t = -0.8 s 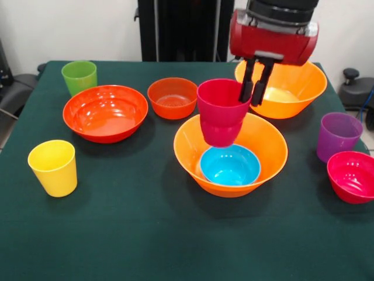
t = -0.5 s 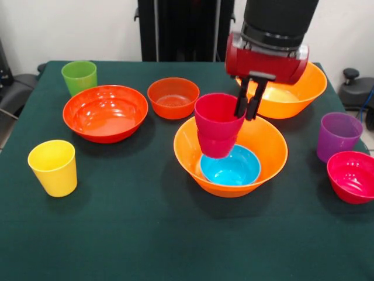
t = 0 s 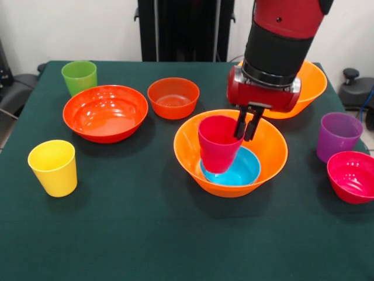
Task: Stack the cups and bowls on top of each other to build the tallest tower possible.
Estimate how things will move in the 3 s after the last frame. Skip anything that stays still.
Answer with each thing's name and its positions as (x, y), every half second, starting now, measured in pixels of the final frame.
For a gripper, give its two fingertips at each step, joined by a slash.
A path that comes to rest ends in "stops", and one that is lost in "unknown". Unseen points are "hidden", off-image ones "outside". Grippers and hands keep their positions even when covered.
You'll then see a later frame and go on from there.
pink cup: (220, 144) (224, 150) (225, 149) (224, 149) (225, 152) (230, 155) (230, 155)
gripper: (244, 140)/(244, 140) (246, 148)/(246, 148) (250, 146)/(250, 146) (245, 145)/(245, 145) (246, 146)/(246, 146) (260, 150)/(246, 148) (265, 151)/(243, 148)

